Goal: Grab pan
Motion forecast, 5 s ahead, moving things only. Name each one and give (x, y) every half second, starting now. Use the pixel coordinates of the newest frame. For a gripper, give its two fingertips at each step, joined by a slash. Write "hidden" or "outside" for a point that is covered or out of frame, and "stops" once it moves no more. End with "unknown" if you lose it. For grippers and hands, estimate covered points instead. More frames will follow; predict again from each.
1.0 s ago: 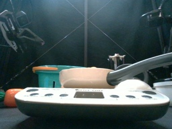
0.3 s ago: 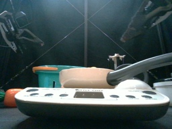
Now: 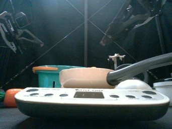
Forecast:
beige pan with gray handle: (105, 74) (105, 74) (105, 74) (105, 74) (104, 74) (104, 75) (104, 74) (104, 75) (104, 75) (103, 74) (97, 69)
yellow toy bell pepper: (89, 75) (89, 75) (89, 75) (88, 74) (86, 72) (84, 70) (93, 60) (102, 61) (109, 64) (113, 67) (115, 68)
left gripper: (43, 45)/(40, 45) (42, 41)/(40, 45) (42, 42)/(48, 54) (43, 42)/(48, 55) (43, 43)/(48, 55) (43, 44)/(48, 56) (51, 49)/(55, 61) (62, 57)/(64, 67) (70, 65)/(62, 72) (74, 72)/(58, 76) (69, 74)/(58, 78)
right gripper: (103, 44)/(101, 43) (95, 55)/(94, 53) (89, 67)/(87, 65) (89, 69)/(87, 66) (88, 70)/(86, 67) (87, 71)/(86, 67) (93, 60)/(93, 55) (102, 61)/(103, 56) (108, 65)/(111, 60) (113, 68)/(117, 64) (114, 70)/(118, 65)

